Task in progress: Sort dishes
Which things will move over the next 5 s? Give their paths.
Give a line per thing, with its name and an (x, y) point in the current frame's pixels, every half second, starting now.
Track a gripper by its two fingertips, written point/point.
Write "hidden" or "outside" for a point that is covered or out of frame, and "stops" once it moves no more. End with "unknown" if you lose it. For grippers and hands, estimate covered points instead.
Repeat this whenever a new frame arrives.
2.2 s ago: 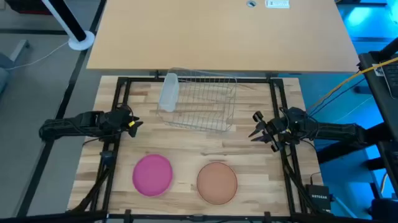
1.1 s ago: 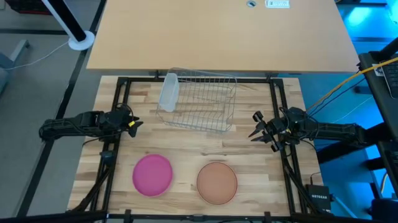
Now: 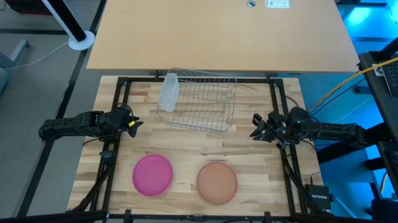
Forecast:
robot's left gripper: (140, 119)/(143, 122) (140, 119)/(143, 122) (140, 119)/(143, 122) (140, 119)/(143, 122) (140, 120)/(144, 121) (143, 119)/(146, 119) (146, 117)/(148, 117) (156, 118)/(156, 119) (159, 123)/(157, 127) (173, 135)/(172, 140) (180, 145)/(179, 149)
robot's right gripper: (252, 138)/(250, 136) (255, 125)/(252, 122) (220, 123)/(218, 120) (216, 143)/(214, 141) (215, 154)/(213, 151) (221, 162)/(219, 160) (229, 164)/(227, 162) (235, 172)/(232, 170) (237, 174)/(234, 171) (241, 173)/(239, 170) (246, 174)/(243, 171)

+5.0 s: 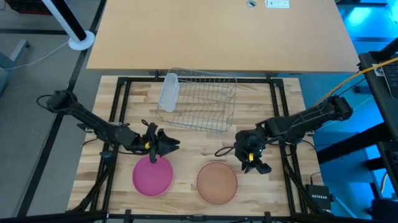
robot's left gripper: (180, 145)/(179, 149) (186, 148)/(186, 154) (187, 156)/(187, 162) (188, 166)/(189, 172) (192, 170)/(193, 174) (200, 162)/(201, 167) (201, 172)/(200, 180) (201, 182)/(198, 190) (202, 179)/(198, 185) (199, 182)/(195, 187) (198, 183)/(195, 187)
robot's right gripper: (246, 174)/(243, 171) (250, 179)/(248, 176) (253, 183)/(251, 180) (256, 187)/(255, 184) (247, 187)/(246, 183) (240, 179)/(240, 175) (235, 178)/(235, 174) (232, 175)/(232, 172) (231, 176)/(231, 173) (231, 176)/(231, 173) (229, 173)/(229, 170)

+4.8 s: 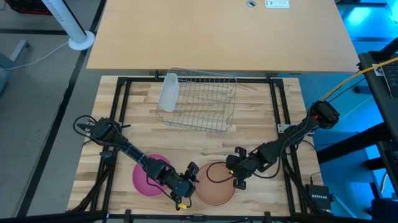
robot's right gripper: (229, 173)/(229, 170) (230, 174)/(230, 171) (236, 172)/(236, 168) (233, 177)/(233, 173) (229, 179)/(229, 175) (229, 180)/(229, 177) (233, 181)/(233, 178) (233, 181)/(233, 178) (235, 179)/(235, 176) (232, 177)/(232, 174) (231, 176)/(231, 173)

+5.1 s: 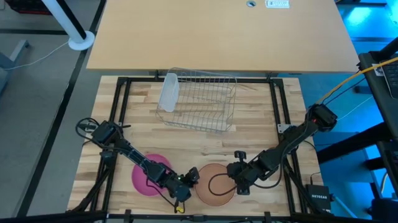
brown plate: (215, 185) (214, 185) (212, 186) (210, 188) (209, 189) (209, 189) (208, 190) stops
robot's left gripper: (198, 183)/(194, 185) (198, 182)/(195, 184) (199, 182)/(195, 185) (199, 182)/(196, 185) (198, 179)/(196, 182) (200, 178)/(198, 182) (197, 186)/(194, 190) (187, 192)/(184, 196) (186, 194)/(184, 200) (194, 190)/(192, 195) (195, 193)/(192, 198)
robot's right gripper: (231, 176)/(231, 173) (231, 182)/(231, 178) (224, 186)/(224, 183) stops

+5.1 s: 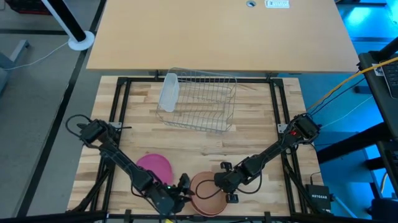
brown plate: (208, 193) (208, 193) (208, 189) (208, 185) (211, 178) (211, 174) (211, 174) (210, 175) (210, 177) stops
robot's left gripper: (195, 194)/(192, 199) (198, 189)/(195, 194) (196, 192)/(195, 193) (197, 190)/(196, 190) (199, 188)/(199, 188) (199, 188)/(199, 188) (199, 188)/(199, 188) (198, 191)/(198, 191) stops
robot's right gripper: (222, 188)/(222, 185) (220, 190)/(220, 186) (220, 189)/(219, 186) (220, 182)/(219, 178) (222, 174)/(222, 170) (217, 176)/(218, 172) (216, 183)/(216, 178) (216, 187)/(216, 181) (223, 194)/(221, 189) (224, 191)/(222, 186) (223, 193)/(223, 193)

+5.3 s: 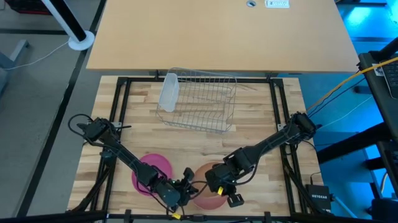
brown plate: (211, 180) (208, 178) (205, 175) (214, 120) (240, 65) (242, 81) (235, 94) (229, 103) (225, 106) (224, 108) (223, 110)
light pink plate: (209, 190) (210, 185) (211, 180) stops
robot's left gripper: (199, 189)/(199, 189) (200, 179)/(198, 185) (181, 177)/(182, 183) (177, 176)/(178, 181) (179, 169)/(181, 175) (180, 161)/(182, 167) (180, 160)/(183, 166) stops
robot's right gripper: (221, 194)/(221, 194) (219, 191)/(219, 191) (214, 191)/(214, 191) (219, 143)/(219, 143) (235, 86)/(235, 86) (257, 94)/(257, 94) (234, 105)/(234, 105) (229, 109)/(229, 109) (223, 111)/(223, 111) (222, 113)/(222, 113) (221, 114)/(222, 113)

